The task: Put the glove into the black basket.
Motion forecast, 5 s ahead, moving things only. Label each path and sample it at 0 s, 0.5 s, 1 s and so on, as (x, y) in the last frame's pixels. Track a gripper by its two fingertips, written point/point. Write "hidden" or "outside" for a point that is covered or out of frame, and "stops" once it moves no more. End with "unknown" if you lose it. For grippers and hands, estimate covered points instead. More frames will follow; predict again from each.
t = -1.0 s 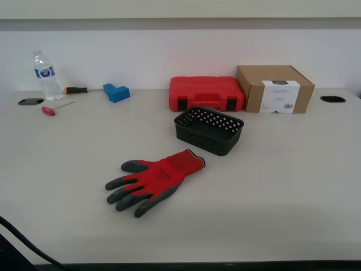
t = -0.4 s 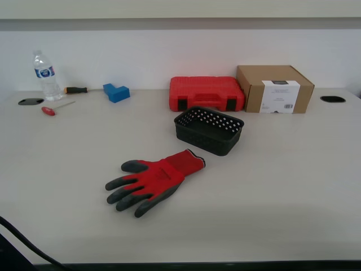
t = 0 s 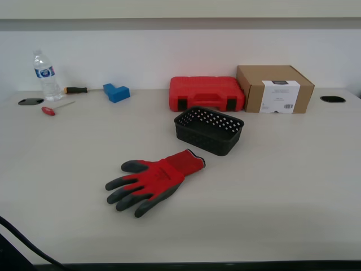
red and gray work glove: (156, 181) (156, 181) (156, 181) (156, 181) (156, 181) (156, 181) (157, 180) (160, 179) (156, 181) (157, 160) (173, 118)
robot's right gripper: outside outside (205, 47)/(205, 47) (176, 101)/(176, 101) (168, 147)/(168, 147) (180, 164)/(186, 163) (173, 154)/(192, 150) (180, 168)/(199, 163) (193, 170)/(193, 170) (176, 146)/(177, 146) (181, 81)/(182, 81)

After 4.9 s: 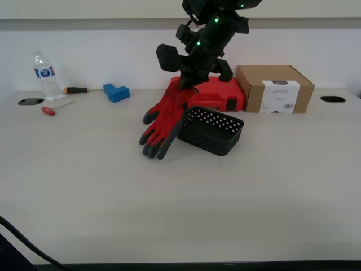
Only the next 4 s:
red and gray work glove: (168, 117) (194, 122) (221, 128) stops
robot's right gripper: (178, 90)/(178, 90) (202, 52)/(203, 52) (223, 121)/(224, 121) (218, 116)/(220, 117) (209, 94)/(219, 96) (203, 70)/(212, 72) stops

